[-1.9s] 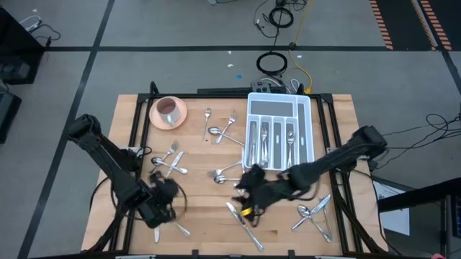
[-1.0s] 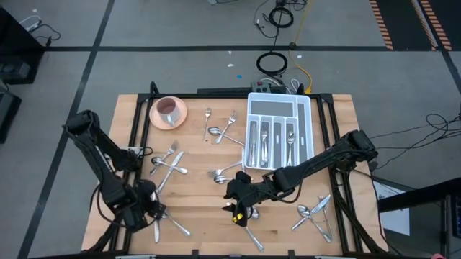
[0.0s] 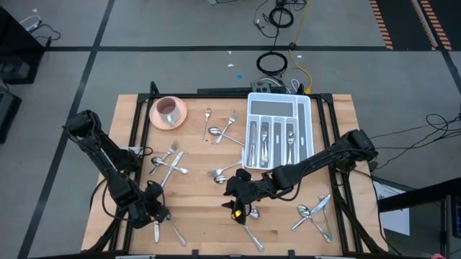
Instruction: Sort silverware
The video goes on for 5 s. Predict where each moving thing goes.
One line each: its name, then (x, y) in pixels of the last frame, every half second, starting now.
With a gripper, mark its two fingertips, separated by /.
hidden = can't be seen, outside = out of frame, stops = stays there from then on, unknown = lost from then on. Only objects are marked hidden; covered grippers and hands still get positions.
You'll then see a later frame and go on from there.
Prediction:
silver spoon: (174, 227) (187, 224) (208, 206) (229, 187) (241, 183) (243, 183) (247, 178) (261, 157) (278, 144) (287, 148) (291, 149)
robot's left gripper: (160, 211)/(160, 211) (172, 209)/(172, 209) (192, 190)/(192, 190) (215, 169)/(215, 169) (230, 162)/(230, 162) (231, 163)/(231, 163) (232, 163)/(232, 163) (226, 153)/(227, 156) (219, 149)/(221, 153) (216, 148)/(217, 152) (216, 146)/(218, 150)
robot's right gripper: (222, 205)/(223, 195) (223, 205)/(225, 195) (237, 201)/(238, 191) (266, 175)/(268, 165) (253, 161)/(255, 151) (238, 170)/(239, 161) (235, 165)/(235, 164) (243, 147)/(243, 147) (278, 126)/(278, 126) (290, 131)/(290, 131) (295, 132)/(295, 132)

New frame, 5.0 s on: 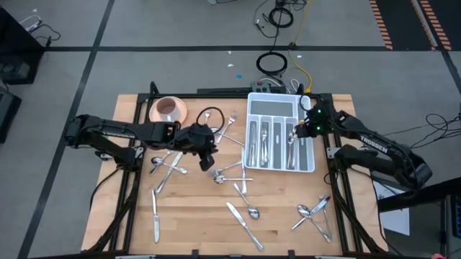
silver spoon: (314, 223) (314, 223) (314, 223) (314, 223) (314, 223) (314, 223) (314, 223) (314, 223) (314, 223) (296, 217) (279, 210)
robot's left gripper: (216, 146)/(218, 150) (216, 145)/(218, 149) (216, 143)/(217, 147) (209, 145)/(210, 149) (208, 145)/(210, 149) (208, 145)/(210, 149) (208, 145)/(210, 149) (208, 145)/(210, 149) (208, 145)/(210, 149) (210, 145)/(211, 148) (227, 149)/(228, 153)
robot's right gripper: (295, 132)/(295, 132) (292, 131)/(292, 131) (291, 128)/(295, 127) (295, 143)/(298, 139) (308, 184)/(313, 181) (304, 219)/(309, 215) (313, 225)/(323, 220) (311, 222)/(319, 217) (310, 225)/(315, 222) (307, 223)/(307, 223) (277, 210)/(277, 210)

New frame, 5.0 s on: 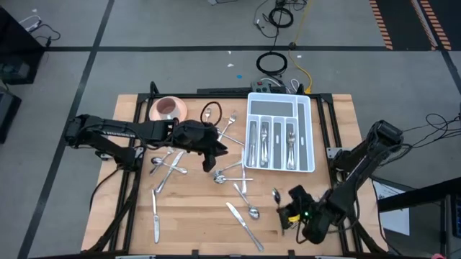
silver spoon: (279, 210) (256, 198) (251, 191) (249, 188) (248, 186) (248, 185) (248, 185) (248, 183) (248, 177) (248, 171) (254, 162)
robot's left gripper: (227, 149)/(228, 153) (233, 160)/(231, 165) (235, 164)/(232, 169) (238, 163)/(236, 168) (238, 164)/(236, 169) (238, 165)/(236, 170) (240, 165)/(237, 169) (239, 167)/(238, 168) (238, 168)/(238, 168) (238, 161)/(238, 162) (238, 150)/(238, 150)
robot's right gripper: (277, 210)/(277, 210) (255, 198)/(255, 198) (248, 192)/(248, 192) (246, 187)/(246, 187) (244, 183)/(244, 183) (244, 183)/(244, 183) (244, 183)/(244, 183) (244, 183)/(244, 183) (244, 183)/(244, 183) (244, 178)/(246, 172) (253, 164)/(256, 158)

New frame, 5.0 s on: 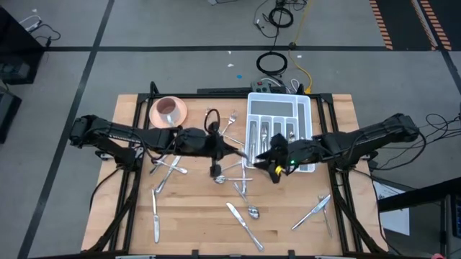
silver spoon: (254, 162) (246, 177) (243, 181) (241, 182) (241, 181) (244, 178) (245, 176) (248, 171) (253, 161) (259, 148) (274, 142)
robot's left gripper: (238, 150)/(238, 150) (232, 163)/(232, 163) (228, 164)/(228, 164) (228, 164)/(228, 165) (228, 164)/(228, 164) (230, 161)/(230, 162) (230, 161)/(230, 161) (230, 155)/(231, 162) (223, 143)/(225, 154) (214, 140)/(216, 152) (212, 136)/(215, 147)
robot's right gripper: (253, 164)/(256, 158) (250, 166)/(252, 159) (236, 170)/(237, 161) (233, 168)/(234, 160) (231, 165)/(232, 159) (230, 165)/(231, 159) (232, 162)/(232, 162) (233, 162)/(233, 162) (240, 147)/(240, 147) (252, 130)/(252, 130) (273, 126)/(273, 126)

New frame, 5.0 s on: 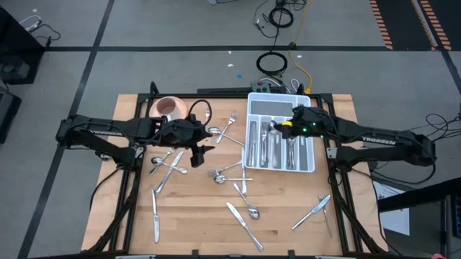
silver spoon: (274, 142) (287, 147) (291, 149) stops
robot's left gripper: (212, 136)/(215, 147) (211, 136)/(214, 147) (211, 136)/(213, 147) (211, 130)/(213, 141) (210, 128)/(213, 139) (210, 128)/(213, 139) (210, 129)/(213, 140) (202, 154)/(201, 165) (205, 158)/(205, 169) (208, 164)/(205, 174) (213, 170)/(209, 179)
robot's right gripper: (273, 126)/(273, 126) (287, 131)/(287, 131) (292, 135)/(292, 135) (292, 134)/(292, 134) (291, 134)/(291, 134) (291, 133)/(292, 133) (295, 128)/(297, 127) (287, 158)/(288, 156) (273, 170)/(274, 168) (267, 173)/(268, 171) (267, 173)/(268, 171)

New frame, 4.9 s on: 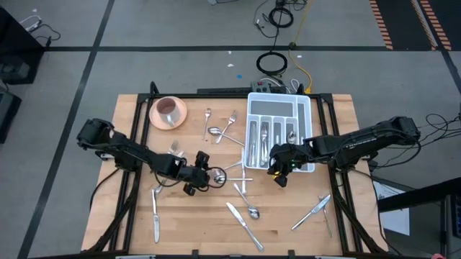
silver fork: (224, 169) (225, 164) (224, 162) (223, 170) (230, 176) (237, 183) (239, 182) (241, 182) stops
robot's left gripper: (211, 169)/(207, 179) (215, 171)/(215, 171) (210, 168)/(210, 168) (205, 175)/(205, 175) (216, 176)/(216, 176) (220, 175)/(220, 175) (223, 174)/(223, 174) (227, 176)/(227, 176) (227, 173)/(227, 173) (228, 171)/(228, 171) (231, 173)/(229, 173)
robot's right gripper: (267, 173)/(268, 171) (267, 173)/(267, 171) (263, 173)/(264, 170) (257, 173)/(258, 171) (249, 175)/(249, 173) (237, 177)/(236, 174) (235, 178)/(234, 175) (234, 177)/(233, 174) stops

